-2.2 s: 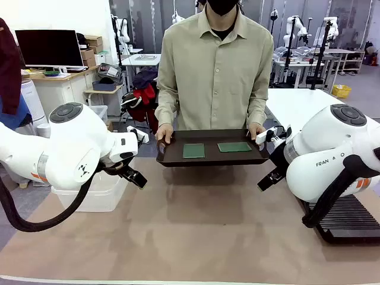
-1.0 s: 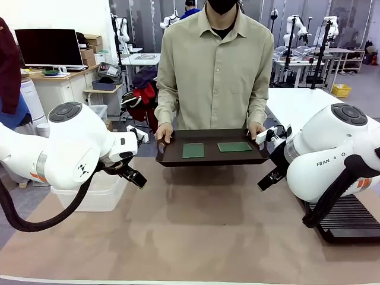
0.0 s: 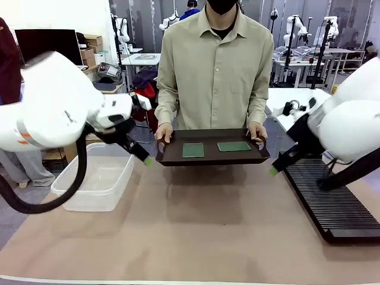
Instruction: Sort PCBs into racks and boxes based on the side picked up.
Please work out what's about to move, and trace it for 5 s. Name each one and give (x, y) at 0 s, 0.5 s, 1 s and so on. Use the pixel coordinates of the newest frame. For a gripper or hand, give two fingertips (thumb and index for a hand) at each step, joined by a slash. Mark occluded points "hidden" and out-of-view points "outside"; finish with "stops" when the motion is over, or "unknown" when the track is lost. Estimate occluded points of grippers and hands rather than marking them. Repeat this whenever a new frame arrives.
green circuit board: (234, 146) (234, 146) (234, 145) (234, 145) (233, 145) (233, 145) (233, 144) (232, 141) (229, 135) (242, 122) (267, 106)
green circuit board: (193, 150) (193, 150) (193, 150) (193, 149) (192, 149) (192, 149) (192, 148) (192, 145) (191, 143) (185, 144) (176, 144)
dark brown tray: (212, 147) (212, 147) (212, 147) (212, 146) (211, 146) (211, 146) (210, 145) (211, 142) (210, 141) (204, 141) (195, 141)
hand on the left: (167, 142)/(159, 142) (167, 142)/(159, 142) (167, 142)/(159, 141) (167, 142)/(158, 141) (167, 141)/(158, 141) (167, 141)/(158, 141) (167, 140)/(158, 140) (167, 137)/(158, 137) (166, 136)/(156, 136) (160, 136)/(150, 136) (151, 137)/(141, 137)
hand on the right: (254, 139)/(262, 141) (253, 139)/(262, 141) (253, 138)/(262, 140) (253, 138)/(262, 140) (252, 138)/(261, 140) (252, 138)/(261, 140) (250, 132)/(267, 137) (240, 132)/(250, 139) (234, 132)/(238, 137) (244, 120)/(250, 125) (261, 102)/(268, 109)
robot's left gripper: (147, 162)/(131, 150) (137, 128)/(125, 114) (135, 120)/(125, 106) (135, 119)/(125, 105) (133, 104)/(124, 92) stops
robot's right gripper: (291, 159)/(273, 170) (309, 121)/(296, 131) (318, 94)/(304, 104) (317, 97)/(304, 107) (324, 90)/(312, 98) (325, 88)/(314, 96) stops

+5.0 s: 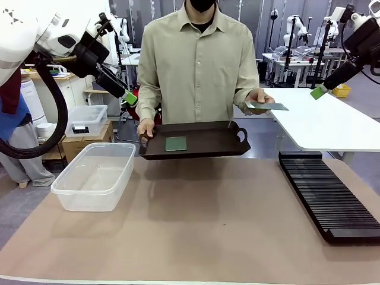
green circuit board: (267, 106) (268, 109) (271, 114) (274, 117) (273, 116) (275, 116) (276, 117) (277, 117) (278, 117) (279, 115) (279, 112)
dark brown tray: (195, 141) (191, 141) (197, 142) (202, 143) (202, 143) (201, 143) (201, 143) stops
hand on the left: (151, 137)/(141, 137) (146, 139)/(136, 140) (153, 139)/(143, 140) (158, 138)/(148, 139) stops
hand on the right: (261, 102)/(268, 109) (262, 105)/(269, 111) (265, 109)/(273, 114) (268, 113)/(275, 116) (267, 112)/(275, 115) (268, 112)/(276, 115) (270, 112)/(277, 115) (271, 112)/(278, 115) (273, 113)/(279, 115) (272, 111)/(279, 112) (271, 108)/(279, 110)
robot's right gripper: (327, 88)/(315, 96) (327, 88)/(315, 96) (327, 88)/(315, 96) (325, 95)/(313, 98) (321, 108)/(311, 94) (316, 120)/(306, 102) (312, 122)/(303, 103) (294, 125)/(291, 101) (286, 120)/(286, 96) (284, 117)/(285, 102) (285, 113)/(285, 109)

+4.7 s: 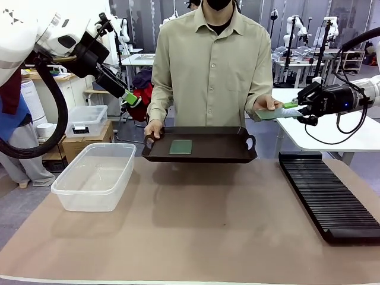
green circuit board: (279, 113) (279, 112) (279, 111) (279, 112) (279, 111) (279, 111) (281, 110) (296, 105) (314, 104) (318, 110) (318, 117)
green circuit board: (181, 147) (180, 147) (180, 147) (180, 147) (180, 148) (181, 145) (187, 144) stops
dark brown tray: (199, 145) (198, 145) (198, 145) (199, 145) (199, 145) (200, 142) (206, 142) stops
hand on the left: (157, 138)/(147, 138) (157, 138)/(147, 138) (157, 138)/(147, 138) (157, 138)/(147, 139) (156, 139)/(145, 139) (155, 137)/(144, 137) (161, 136)/(151, 135) (165, 135)/(154, 134) stops
hand on the right: (271, 109)/(279, 111) (271, 107)/(280, 109) (271, 106)/(280, 108) (267, 112)/(276, 115) (249, 131)/(260, 143) (245, 132)/(253, 140) (251, 132)/(260, 139) (254, 131)/(263, 139) stops
robot's right gripper: (284, 116)/(285, 105) (285, 111)/(285, 110) (285, 110)/(285, 109) (285, 111)/(285, 110) (285, 111)/(285, 110) (285, 111)/(285, 110) (285, 110)/(285, 110) (302, 104)/(302, 103) (323, 104)/(323, 104) (324, 106)/(325, 106) (323, 113)/(324, 113)

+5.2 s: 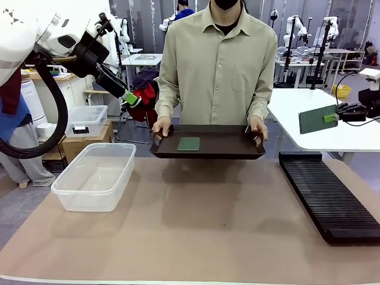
green circuit board: (318, 119) (321, 129) (323, 139) (321, 149) (318, 158) (316, 162) (315, 162) (316, 162) stops
robot's right gripper: (324, 119)/(325, 120) (329, 140)/(330, 141) (329, 141)/(330, 142) (325, 147)/(326, 147) (324, 158)/(324, 158) (321, 160)/(321, 160) (318, 160)/(319, 160) (321, 158)/(321, 158) (321, 161)/(321, 161) (320, 162)/(320, 162) (319, 163)/(319, 164)

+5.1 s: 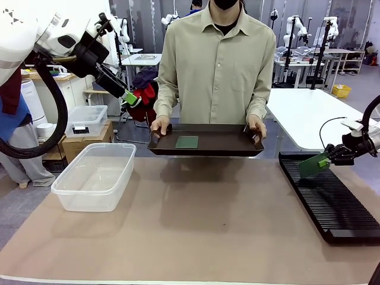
robot's right gripper: (319, 163)/(319, 164) (318, 164)/(319, 164) (314, 164)/(321, 169) (314, 158)/(328, 168) (315, 157)/(329, 168) (315, 157)/(329, 168) (316, 157)/(330, 168) (319, 149)/(333, 162) (323, 133)/(336, 146) (320, 120)/(328, 132) (320, 110)/(321, 114)

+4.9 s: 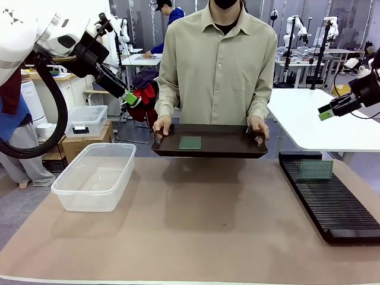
green circuit board: (190, 142) (191, 143) (191, 143) (192, 142) (192, 142) (191, 144) (192, 140) (186, 128) (164, 113) (149, 106) (149, 108)
dark brown tray: (210, 141) (210, 141) (211, 141) (211, 140) (212, 140) (211, 141) (210, 140) (209, 137) (209, 133) (209, 129) (209, 128)
hand on the left: (166, 135)/(156, 133) (166, 135)/(156, 133) (167, 135)/(156, 133) (167, 135)/(157, 133) (168, 134)/(157, 132) (179, 130)/(163, 132) (198, 128)/(177, 133) (191, 126)/(175, 126) (170, 110)/(154, 110) (156, 102)/(139, 103) (155, 103)/(139, 105)
hand on the right: (256, 131)/(265, 138) (256, 131)/(265, 139) (257, 130)/(266, 139) (259, 133)/(268, 139) (261, 139)/(269, 140) (260, 140)/(269, 139) (258, 138)/(267, 137) (256, 134)/(266, 135) (251, 131)/(263, 131) (248, 128)/(261, 129) (248, 127)/(262, 128)
robot's right gripper: (319, 111)/(320, 117) (332, 111)/(334, 114) (339, 110)/(342, 114) (339, 111)/(342, 114) (342, 107)/(344, 111) (343, 104)/(343, 109) stops

